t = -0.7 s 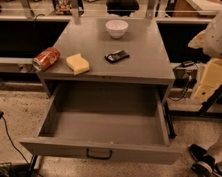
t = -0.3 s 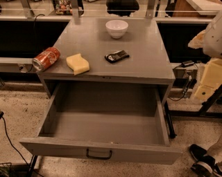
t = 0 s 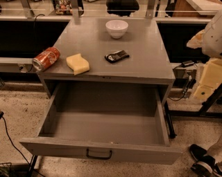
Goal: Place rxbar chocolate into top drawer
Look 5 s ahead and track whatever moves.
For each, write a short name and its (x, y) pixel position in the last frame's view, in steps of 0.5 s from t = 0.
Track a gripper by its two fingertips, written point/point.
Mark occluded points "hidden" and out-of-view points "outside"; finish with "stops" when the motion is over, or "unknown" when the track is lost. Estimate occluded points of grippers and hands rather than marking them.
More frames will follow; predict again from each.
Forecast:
robot gripper: (187, 45)/(192, 101) (167, 35)/(179, 89) (152, 28)/(170, 78) (140, 24)/(163, 68) (129, 19)/(157, 57) (126, 26)/(153, 60) (123, 33)/(148, 62) (120, 39)/(143, 64) (118, 43)/(139, 67) (117, 48)/(136, 70) (115, 53)/(133, 72)

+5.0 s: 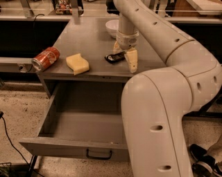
black chocolate rxbar: (117, 57) (118, 61) (120, 66) (117, 58) (114, 56) (114, 66) (115, 80) (118, 88) (121, 102) (122, 111) (119, 111)
robot gripper: (115, 53)/(133, 72) (117, 57)/(130, 71) (119, 60)/(127, 69) (117, 53)/(124, 63) (115, 49)/(123, 63) (116, 58)/(123, 75) (117, 71)/(124, 88) (119, 80)/(126, 96) (123, 95)/(127, 110) (124, 105)/(126, 120) (121, 104)/(123, 119)

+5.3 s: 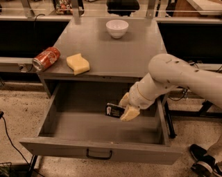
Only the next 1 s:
robot gripper: (120, 105)/(122, 120) (119, 108)/(121, 121) (118, 110)/(119, 122)

